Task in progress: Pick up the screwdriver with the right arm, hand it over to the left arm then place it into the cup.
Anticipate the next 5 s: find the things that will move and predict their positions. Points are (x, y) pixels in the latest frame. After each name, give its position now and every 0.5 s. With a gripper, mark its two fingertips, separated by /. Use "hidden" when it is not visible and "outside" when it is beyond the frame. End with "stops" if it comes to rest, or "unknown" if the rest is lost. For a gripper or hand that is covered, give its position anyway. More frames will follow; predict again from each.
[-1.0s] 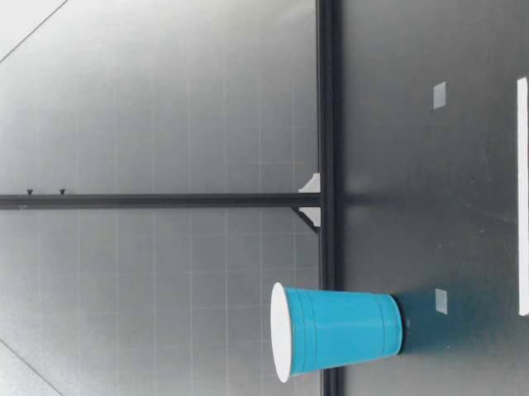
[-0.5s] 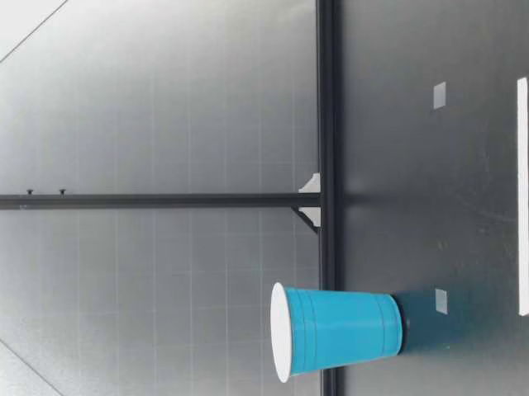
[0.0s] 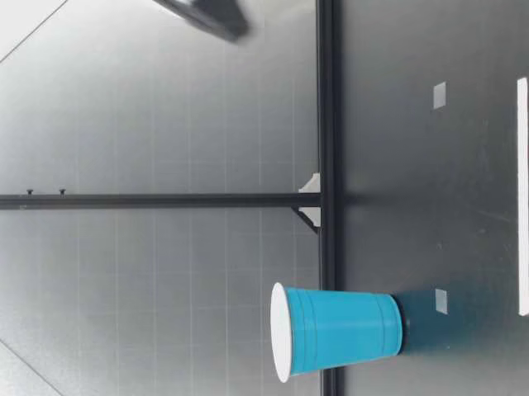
yellow-handled screwdriver: hidden hidden hidden hidden hidden (246, 202) (194, 255) (176, 271) (169, 274) (196, 286) (244, 305)
right gripper: (247, 31)/(234, 40) (479, 56)/(443, 79) outside outside outside (252, 209)/(257, 196) (203, 264)/(208, 249) (184, 281)/(190, 265) (179, 283)/(185, 267) (153, 253)/(165, 241) (112, 201)/(132, 197)
left gripper: outside outside outside outside outside (124, 377)/(135, 375) (101, 340)/(121, 323) (90, 312)/(106, 298) (88, 299)/(99, 292) (111, 300)/(119, 297) (149, 304)/(155, 303)

